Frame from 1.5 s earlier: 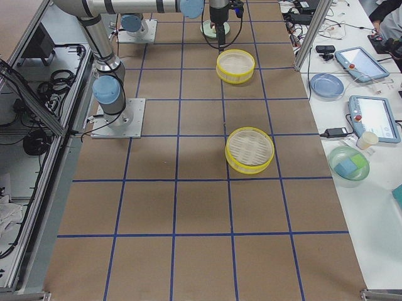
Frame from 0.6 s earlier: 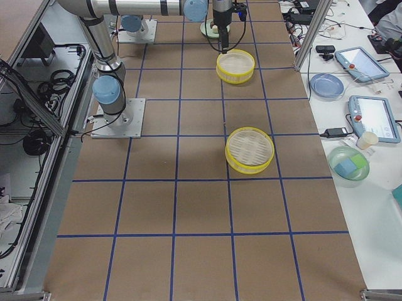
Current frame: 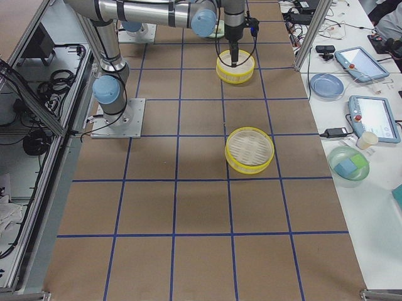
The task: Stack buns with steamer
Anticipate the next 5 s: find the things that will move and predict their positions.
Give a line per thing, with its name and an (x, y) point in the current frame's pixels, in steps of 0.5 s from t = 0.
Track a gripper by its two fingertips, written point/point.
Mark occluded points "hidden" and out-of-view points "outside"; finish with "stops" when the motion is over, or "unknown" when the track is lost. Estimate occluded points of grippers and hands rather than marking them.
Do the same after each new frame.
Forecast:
yellow steamer basket: (249, 150) (249, 150) (249, 150) (249, 150) (249, 150) (249, 150) (249, 150) (247, 145) (247, 132) (248, 118) (247, 94)
white bun: (217, 29) (217, 29) (217, 29) (217, 29) (219, 28) (228, 27) (238, 25) (238, 44) (235, 50) (232, 55) hidden
robot's left gripper: outside (221, 2)/(222, 9) (221, 15)/(222, 22) (218, 25)/(219, 31) (218, 29)/(218, 30) (233, 21)/(234, 22) (242, 30)/(243, 30) (238, 46)/(239, 46) (234, 50)/(237, 51) (235, 44)/(241, 46) (238, 19)/(242, 24)
robot's right gripper: (236, 64)/(237, 77) (247, 106)/(248, 122) (252, 145)/(255, 163) (251, 155)/(255, 172) (249, 160)/(253, 174) (248, 166)/(250, 176) (248, 170)/(249, 173) (250, 166)/(250, 168) (252, 149)/(253, 151) (250, 137)/(250, 139) (247, 110)/(247, 112)

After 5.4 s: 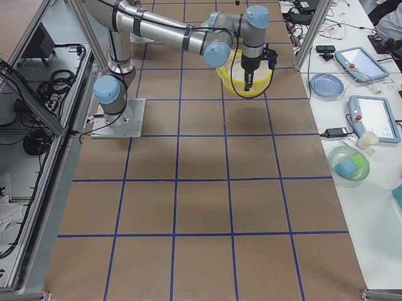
yellow steamer basket: (246, 74) (243, 68) (240, 62) (238, 57) stops
robot's left gripper: outside/(234, 1) outside/(225, 3) (215, 14)/(219, 21) (212, 22)/(217, 29) (214, 21)/(219, 28) (215, 25)/(218, 29) (220, 25)/(220, 26) (224, 20)/(225, 21) (231, 11)/(231, 12) (244, 14)/(244, 14) (244, 31)/(244, 31)
robot's right gripper: (244, 83)/(244, 84) (231, 62)/(231, 63) (234, 66)/(233, 67) (233, 66)/(232, 67) (232, 67)/(232, 68) (232, 68)/(232, 68) (231, 69)/(231, 70) (231, 69)/(231, 70) (235, 58)/(232, 66) (229, 47)/(229, 59) (210, 33)/(212, 45)

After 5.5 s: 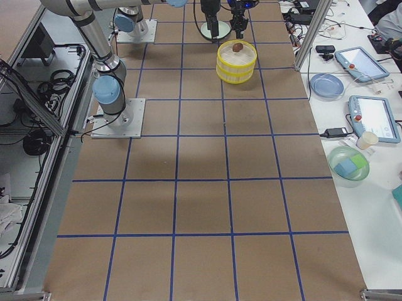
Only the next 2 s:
brown bun: (237, 47) (245, 51) stops
robot's left gripper: (239, 39)/(241, 39) (239, 31)/(248, 31) (239, 7)/(244, 11) outside outside
robot's right gripper: (211, 31)/(215, 43) (211, 32)/(215, 44) (219, 34)/(223, 45) (223, 34)/(228, 45) (224, 35)/(228, 46)

